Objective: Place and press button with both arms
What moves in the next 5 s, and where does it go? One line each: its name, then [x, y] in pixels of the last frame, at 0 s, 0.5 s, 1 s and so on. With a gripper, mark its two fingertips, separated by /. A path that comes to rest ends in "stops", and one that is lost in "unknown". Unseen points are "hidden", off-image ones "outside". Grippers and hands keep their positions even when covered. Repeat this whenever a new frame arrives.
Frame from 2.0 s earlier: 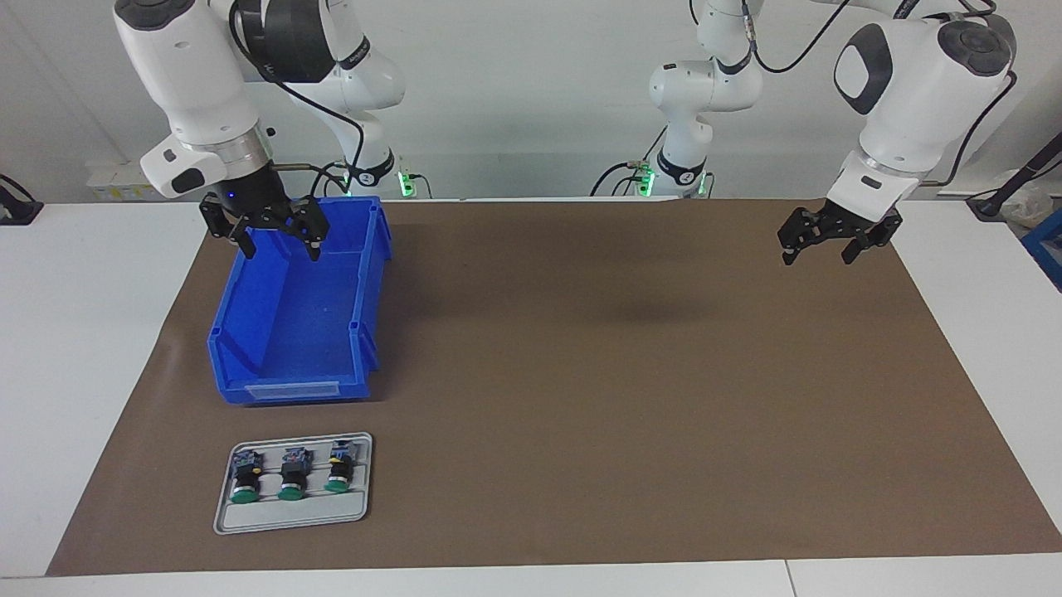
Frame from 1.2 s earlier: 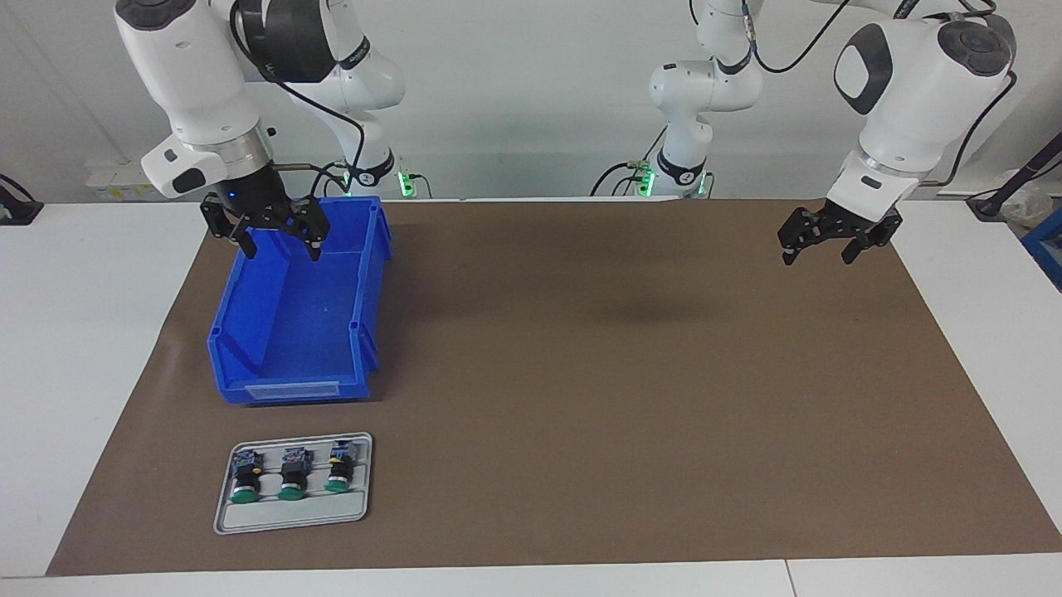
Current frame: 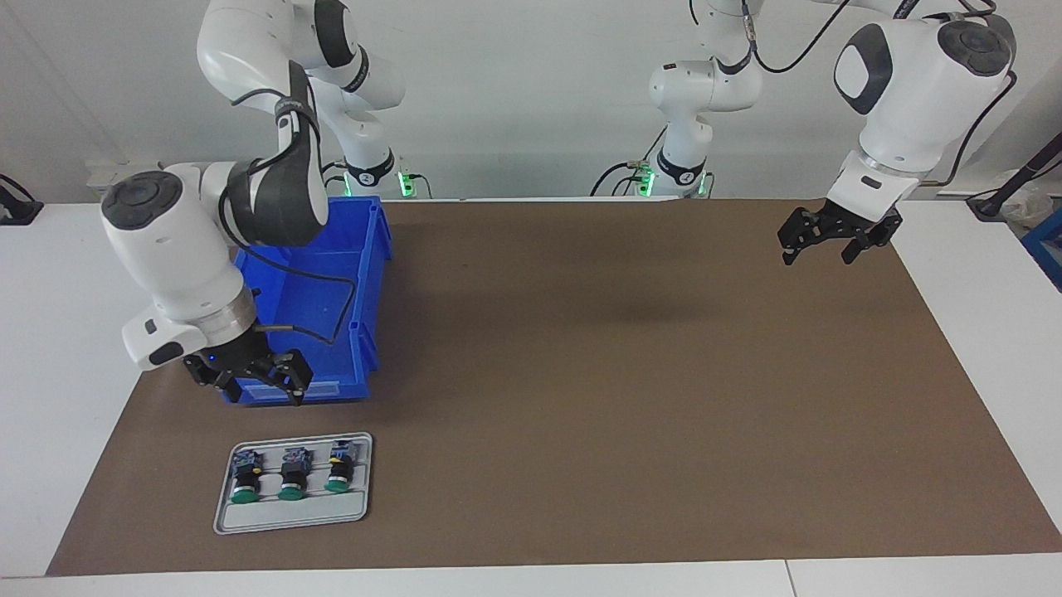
green-capped push button: [294, 474] [294, 474] [294, 474] [294, 474] [294, 474] [294, 474] [310, 458] [346, 424] [434, 384] [528, 348] [584, 319]
robot's right gripper: [240, 396]/[297, 400] [243, 446]/[297, 447] [261, 472]/[312, 468] [256, 476]/[305, 472] [268, 480]/[312, 476] [285, 480]/[308, 478] [273, 476]/[296, 475] [309, 426]/[328, 435] [436, 381]/[450, 396] [544, 330]/[553, 346] [584, 313]/[590, 327]

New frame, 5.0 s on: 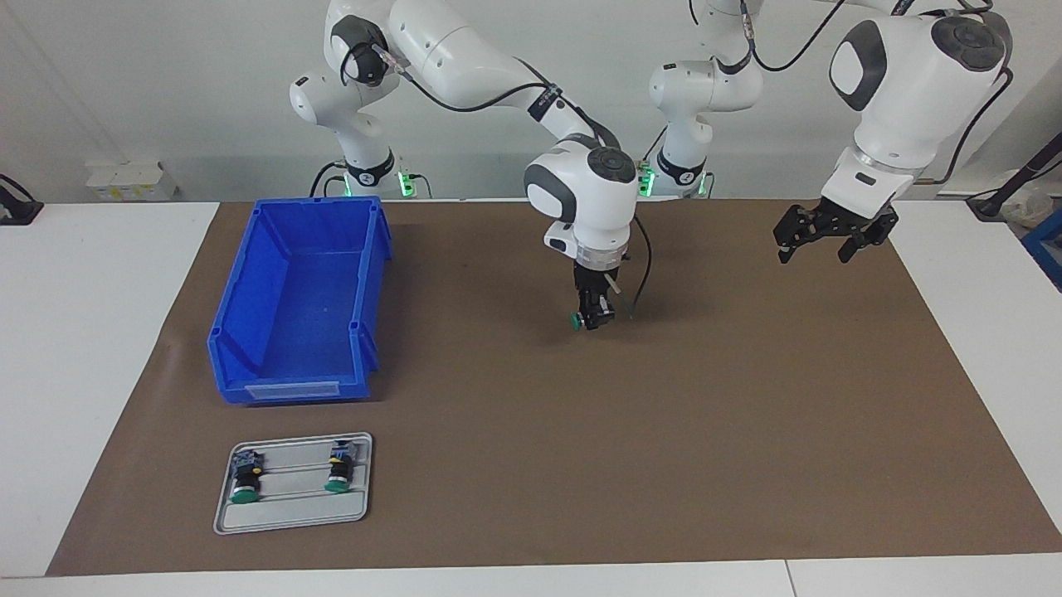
robot's left gripper: [783, 259]/[838, 258] [777, 259]/[834, 262] [749, 262]/[806, 279] [725, 258]/[779, 282] [679, 251]/[722, 283] [596, 263]/[624, 298] [569, 276]/[586, 312] [557, 290]/[570, 325] [559, 294]/[574, 330] stops
robot's right gripper: [584, 314]/[590, 329] [573, 316]/[578, 331] [566, 309]/[571, 338] [533, 315]/[539, 349] [474, 307]/[493, 344] [405, 288]/[433, 322] [322, 256]/[361, 283] [261, 239]/[312, 254] stops

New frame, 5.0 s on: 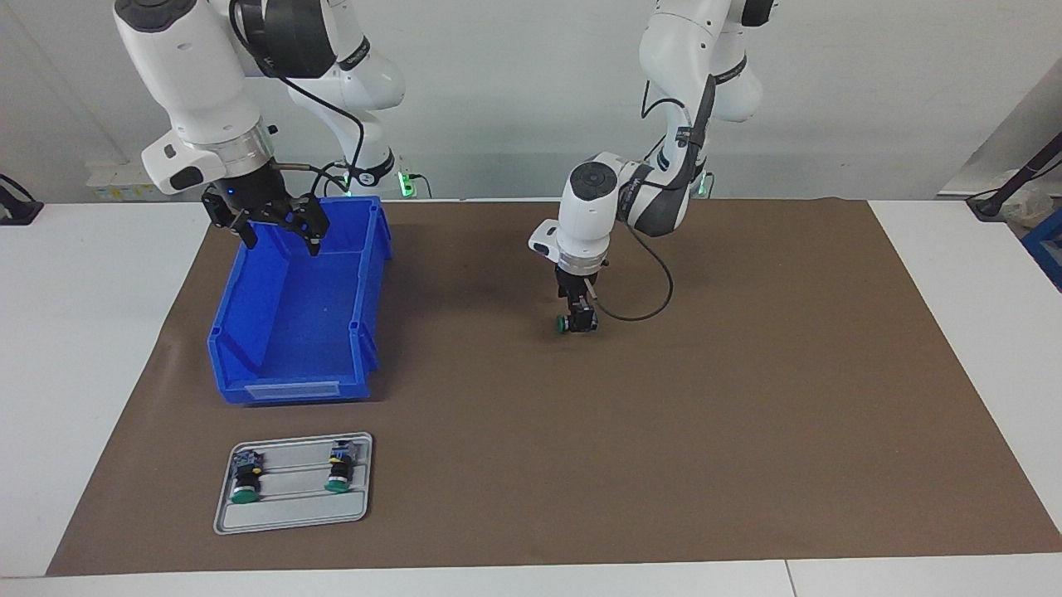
green-capped push button: [576, 322] [576, 322] [576, 322] [576, 322] [576, 322] [578, 322] [583, 323] [612, 322] [641, 321] [677, 311] [730, 302]
robot's left gripper: [560, 298]/[573, 330] [557, 305]/[569, 337] [558, 310]/[569, 340] [559, 316]/[566, 336] [560, 319]/[567, 336] [562, 322]/[567, 333] [567, 325]/[572, 337] [584, 330]/[593, 342] [613, 324]/[621, 338] [661, 301]/[667, 317] [715, 292]/[721, 309]

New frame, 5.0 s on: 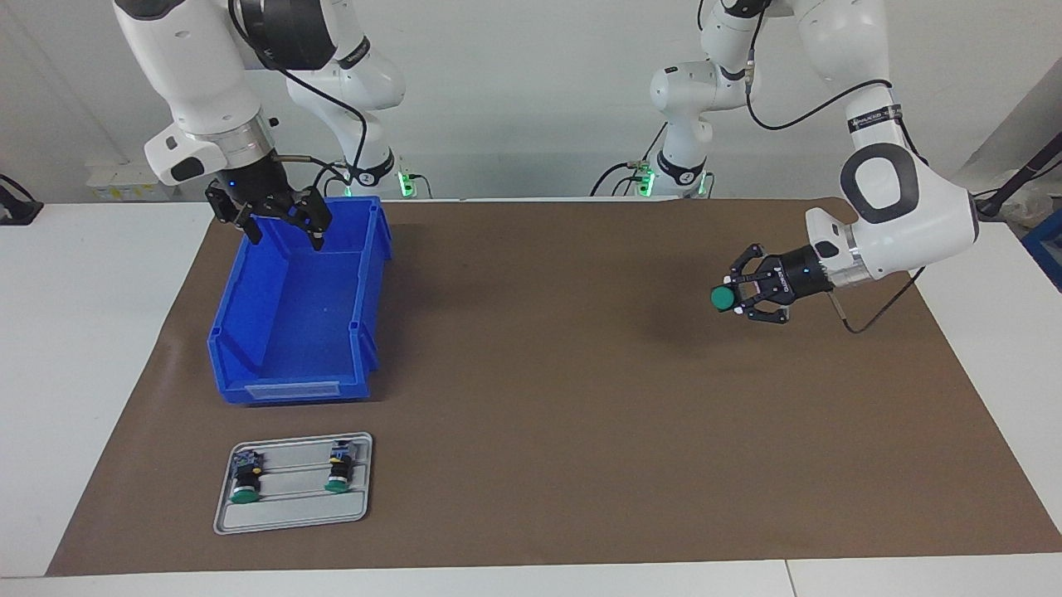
green-capped push button: [730, 302] [730, 305] [709, 316] [687, 327] [664, 325] [650, 316] [644, 306] [639, 297] [636, 290] stops
robot's left gripper: [713, 293]/[719, 309] [712, 299]/[720, 314] [693, 323]/[704, 338] [669, 330]/[680, 343] [653, 326]/[665, 337] [638, 313]/[649, 325] [635, 299]/[646, 310] [633, 292]/[643, 303] [627, 282]/[642, 300] stops

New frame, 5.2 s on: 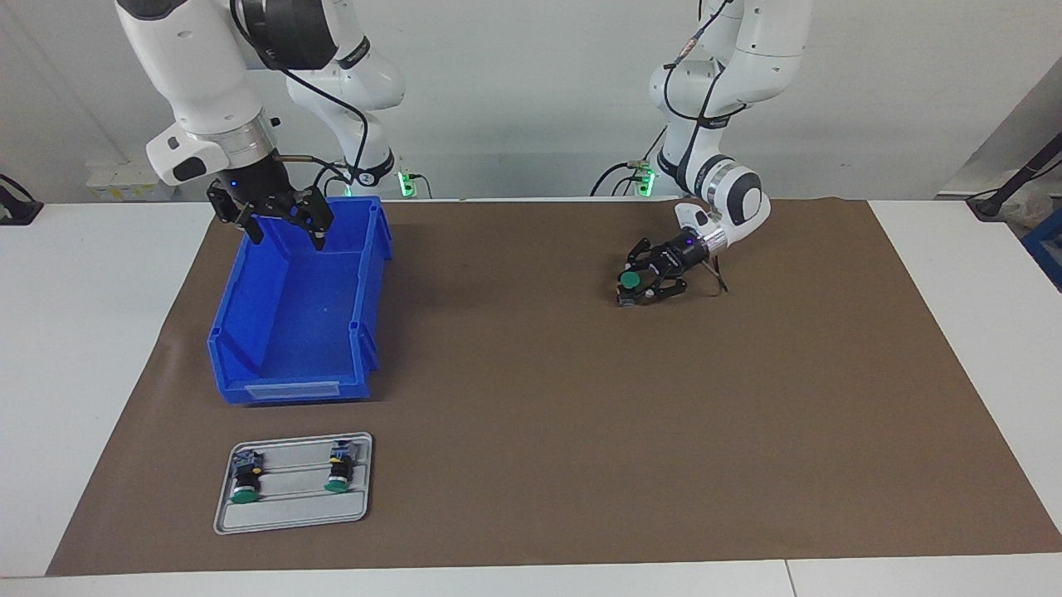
robot's left gripper: [619, 280]/[634, 298] [614, 279]/[629, 298] [618, 284]/[632, 301] [627, 286]/[638, 301] [649, 296]/[660, 310] [688, 308]/[700, 325] [718, 309]/[731, 328] [721, 300]/[728, 312] [685, 290]/[689, 294] [632, 280]/[632, 280] [631, 268]/[631, 268]

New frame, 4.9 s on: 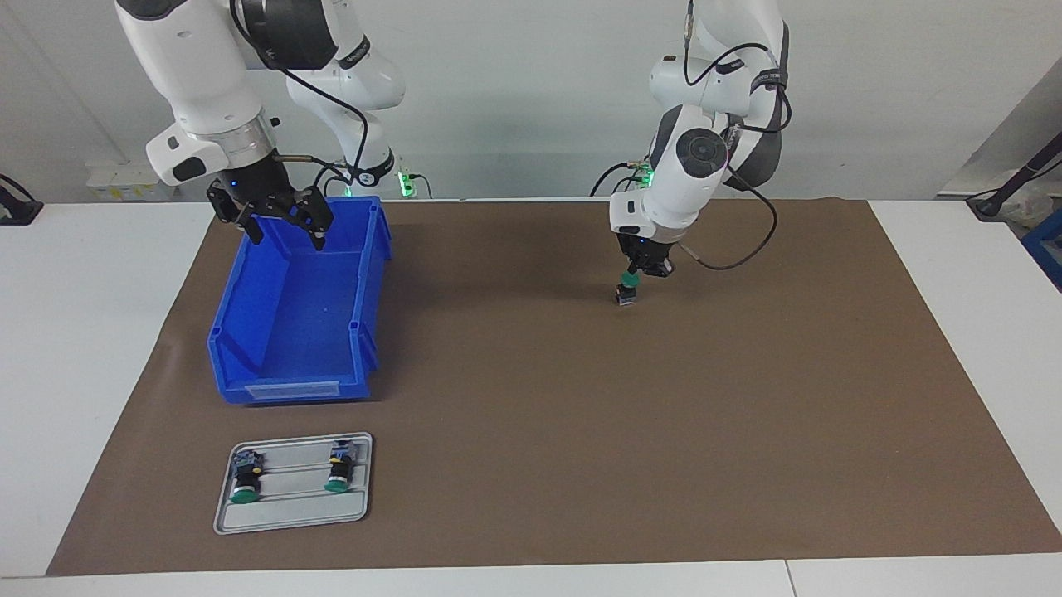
robot's left gripper: [631, 270]/[631, 271] [630, 270]/[630, 271] [624, 272]/[625, 272] [625, 273]/[625, 273] [638, 274]/[638, 274] [749, 270]/[749, 270] [815, 231]/[815, 231] [818, 221]/[824, 221] [806, 231]/[836, 233] [790, 242]/[829, 245] [782, 240]/[828, 242]
robot's right gripper: [262, 240]/[319, 246] [262, 240]/[319, 246] [261, 240]/[318, 246] [260, 240]/[317, 246] [262, 241]/[319, 247] [313, 237]/[367, 244] [422, 244]/[471, 255] [511, 268]/[556, 283] [550, 269]/[593, 286] [579, 278]/[619, 297] [602, 285]/[640, 304]

